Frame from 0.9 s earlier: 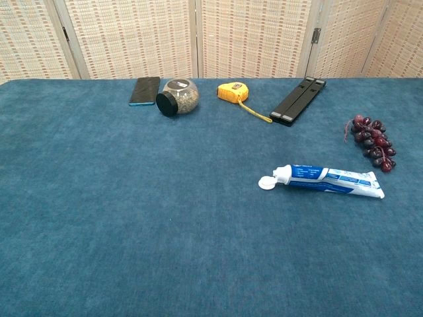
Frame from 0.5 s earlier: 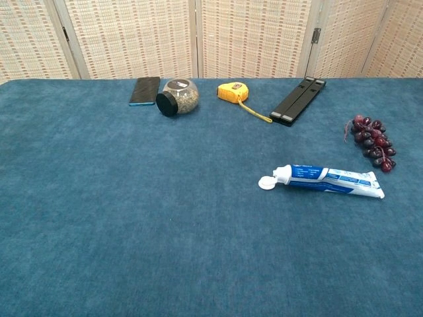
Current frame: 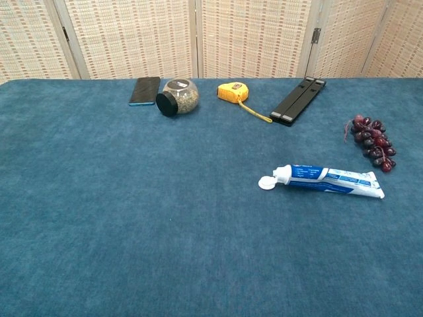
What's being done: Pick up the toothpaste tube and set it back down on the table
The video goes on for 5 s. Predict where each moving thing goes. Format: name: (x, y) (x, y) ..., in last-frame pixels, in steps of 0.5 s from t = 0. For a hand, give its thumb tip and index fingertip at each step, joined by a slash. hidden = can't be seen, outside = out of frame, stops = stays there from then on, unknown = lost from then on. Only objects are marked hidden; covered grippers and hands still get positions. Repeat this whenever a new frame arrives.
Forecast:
blue and white toothpaste tube: (323, 180) (323, 180) (323, 180) (323, 180) (319, 178) (291, 168) (232, 148) (185, 129) (172, 121) (166, 125) (171, 130)
left robot hand: outside outside outside outside outside outside (33, 104)/(54, 15) (60, 109)/(85, 17) (90, 116)/(115, 20) (107, 115)/(131, 16) (109, 96)/(130, 6)
right robot hand: outside (388, 178)/(358, 131) (347, 192)/(325, 157) (327, 191)/(311, 162) (321, 185)/(311, 164) (294, 176)/(285, 155) (239, 158)/(233, 134) (193, 142)/(189, 114) (180, 134)/(177, 106) (175, 139)/(172, 110) (178, 146)/(175, 116)

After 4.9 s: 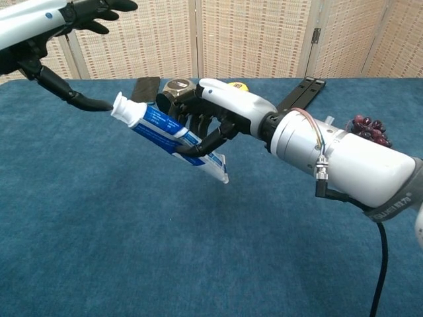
blue and white toothpaste tube: (170, 133) (177, 119) (140, 118) (119, 115) (120, 111) (119, 112) (132, 119) (189, 141) (241, 165) (247, 172) (247, 174)
left robot hand: (111, 107)/(137, 7) (103, 52)/(102, 2) (92, 19)/(122, 1) (95, 0)/(135, 1) (118, 6)/(152, 3) (132, 18)/(174, 7) (130, 17)/(171, 8) (103, 11)/(145, 4) (75, 22)/(113, 12) (45, 66)/(50, 16) outside
right robot hand: (176, 149)/(172, 120) (183, 133)/(183, 104) (147, 133)/(148, 103) (127, 130)/(128, 100) (126, 125)/(128, 95) (122, 123)/(124, 94) (133, 128)/(133, 99) (190, 149)/(184, 123) (251, 161)/(231, 130) (309, 122)/(278, 70) outside

